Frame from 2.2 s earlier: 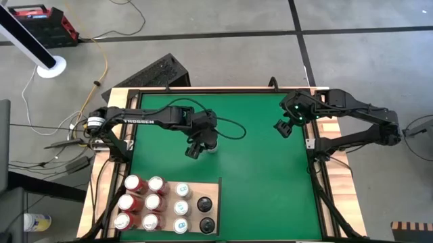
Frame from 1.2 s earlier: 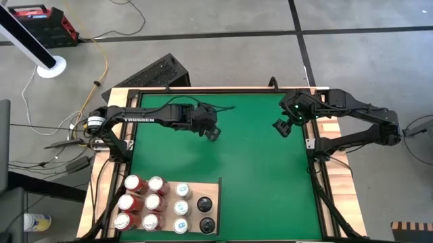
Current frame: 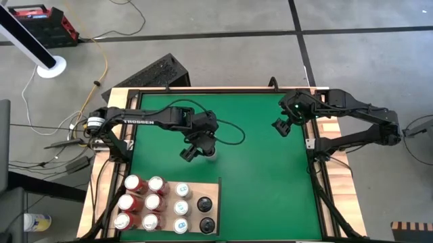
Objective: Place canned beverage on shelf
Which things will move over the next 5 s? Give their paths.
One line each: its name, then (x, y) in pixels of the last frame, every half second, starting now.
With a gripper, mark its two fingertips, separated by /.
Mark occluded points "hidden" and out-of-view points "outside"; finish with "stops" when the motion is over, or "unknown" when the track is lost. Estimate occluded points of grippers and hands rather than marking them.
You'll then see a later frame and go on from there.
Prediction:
robot's left gripper: (212, 145)/(205, 155) (213, 143)/(205, 154) (218, 136)/(211, 150) (208, 130)/(219, 136) (209, 130)/(220, 137) (209, 133)/(221, 138) (209, 139)/(221, 145) (207, 143)/(218, 150) (213, 143)/(216, 154) (208, 146)/(201, 156) (210, 153)/(199, 158)

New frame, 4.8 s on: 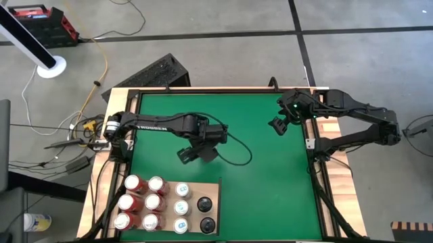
slim white can with black top: hidden hidden (212, 157) (221, 150) (225, 149) (227, 150) (228, 151) (228, 150) (229, 143) (234, 120) (237, 116)
robot's left gripper: (210, 149)/(200, 156) (211, 153)/(200, 158) (214, 154)/(201, 160) (216, 151)/(204, 158) (225, 142)/(221, 154) (227, 129)/(235, 137) (227, 142)/(234, 151) (227, 145)/(233, 154) (231, 136)/(235, 144) (235, 115)/(239, 124) (248, 103)/(252, 114)

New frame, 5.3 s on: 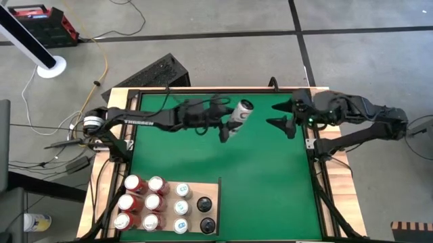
slim white can with black top: (239, 117) (231, 123) (230, 124) (229, 124) (229, 123) (228, 123) (228, 124) (229, 124) (231, 126) (237, 133) (242, 140)
robot's left gripper: (240, 111)/(243, 122) (229, 117)/(233, 126) (231, 120)/(234, 129) (229, 118)/(232, 128) (229, 118)/(232, 128) (229, 117)/(232, 127) (229, 117)/(232, 128) (228, 117)/(231, 128) (219, 113)/(224, 129) (208, 122)/(212, 137) (210, 129)/(212, 143)
robot's right gripper: (266, 119)/(272, 107) (254, 124)/(256, 107) (250, 118)/(250, 102) (254, 114)/(250, 103) (249, 116)/(247, 104) (237, 122)/(236, 110) (232, 119)/(231, 107) (232, 118)/(231, 109) (239, 114)/(239, 104) (246, 119)/(246, 109) (244, 134)/(244, 123)

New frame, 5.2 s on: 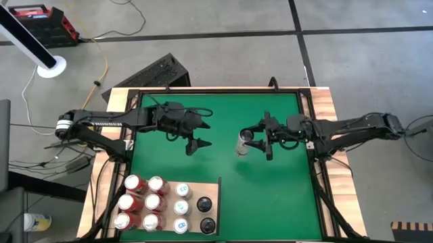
slim white can with black top: (244, 142) (243, 145) (229, 152) (213, 158) (202, 162) (198, 165) (197, 173) (197, 175) (198, 177) (200, 179) (202, 180)
robot's left gripper: (211, 128)/(212, 144) (211, 128)/(211, 145) (207, 132)/(206, 150) (195, 128)/(195, 142) (172, 125)/(172, 134) (159, 136)/(159, 138) (146, 137)/(146, 137) (149, 139)/(149, 139) (155, 141)/(155, 141) stops
robot's right gripper: (244, 140)/(244, 129) (244, 144)/(245, 131) (227, 155)/(227, 140) (210, 164)/(210, 148) (198, 167)/(198, 151) (194, 170)/(195, 154) (193, 176)/(194, 160) (192, 180)/(194, 164) (193, 179)/(194, 164) (194, 182)/(197, 168) (197, 184)/(200, 170)

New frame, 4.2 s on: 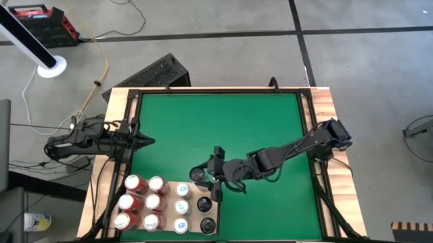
robot's right gripper: (195, 182)/(196, 167) (196, 184)/(198, 169) (198, 184)/(201, 171) (199, 187)/(200, 173) (200, 189)/(202, 175) (200, 188)/(201, 174) (200, 189)/(202, 173) (199, 189)/(201, 173) (202, 203)/(199, 186) (223, 231)/(222, 227) (222, 227)/(222, 227)

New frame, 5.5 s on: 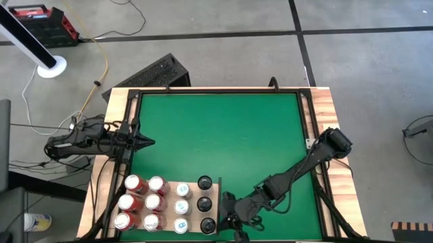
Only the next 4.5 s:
robot's left gripper: (155, 143)/(155, 143) (155, 143)/(155, 143) (155, 143)/(155, 143) (155, 143)/(155, 143) (154, 133)/(154, 133) (159, 131)/(159, 131) (169, 136)/(169, 136) (170, 141)/(170, 141) (170, 139)/(170, 139) (169, 133)/(169, 133)
robot's right gripper: (217, 231)/(217, 231) (215, 230)/(215, 230) (213, 232)/(213, 232) (217, 228)/(217, 228) (229, 173)/(229, 172) (235, 135)/(235, 135) (248, 123)/(248, 123) (258, 126)/(258, 126) (268, 119)/(268, 119) (270, 121)/(270, 121)

